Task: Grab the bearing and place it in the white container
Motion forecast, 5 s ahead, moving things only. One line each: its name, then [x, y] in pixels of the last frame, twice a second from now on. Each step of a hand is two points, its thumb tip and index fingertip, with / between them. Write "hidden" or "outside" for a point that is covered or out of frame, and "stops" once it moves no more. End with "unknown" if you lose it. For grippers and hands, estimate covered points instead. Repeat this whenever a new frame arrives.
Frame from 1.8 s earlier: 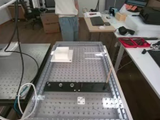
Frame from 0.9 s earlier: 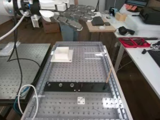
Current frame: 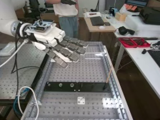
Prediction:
five-fingered robot hand: [70, 46]/[87, 46] [68, 57]/[82, 68] [70, 67]/[78, 79] [72, 73]/[75, 85] [73, 76]/[73, 86] [74, 79]/[74, 88] [72, 77]/[72, 86] [72, 79]/[72, 87] [72, 81]/[71, 89] [72, 81]/[72, 89] [72, 82]/[72, 89]
human hand in black glove on the left: [73, 2]/[76, 3] [74, 7]/[76, 9] [74, 11]/[77, 13] [75, 14]/[77, 16] [75, 15]/[78, 17] [76, 15]/[78, 17] [75, 16]/[77, 18] [75, 16]/[77, 19] stops
bare human hand on the right: [77, 13]/[78, 16] [78, 14]/[78, 17] [78, 14]/[78, 18] [78, 16]/[79, 19] [80, 19]/[81, 22] [82, 23]/[83, 27] stops

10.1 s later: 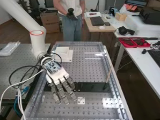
five-fingered robot hand: [72, 83]/[73, 89] [72, 83]/[73, 88] [72, 83]/[73, 88] [74, 77]/[74, 81] [72, 69]/[75, 71] [69, 60]/[74, 60] [66, 50]/[74, 48] [65, 47]/[74, 44] [65, 47]/[74, 45] [66, 47]/[74, 47] [67, 34]/[79, 32]
human hand in black glove on the left: [76, 17]/[78, 19] [76, 17]/[78, 20] [76, 17]/[78, 19] [75, 13]/[78, 15] [73, 11]/[76, 12] [70, 9]/[73, 11] [67, 8]/[71, 9] [66, 6]/[70, 7] [67, 4]/[70, 5] [67, 1]/[71, 2] outside
bare human hand on the right: [82, 23]/[83, 27] [82, 23]/[83, 27] [83, 23]/[83, 27] [82, 24]/[83, 28] [80, 24]/[81, 27] [76, 23]/[78, 26] [72, 22]/[74, 25] [73, 21]/[75, 24] [75, 21]/[78, 24] [78, 20]/[80, 23] [90, 21]/[94, 22]

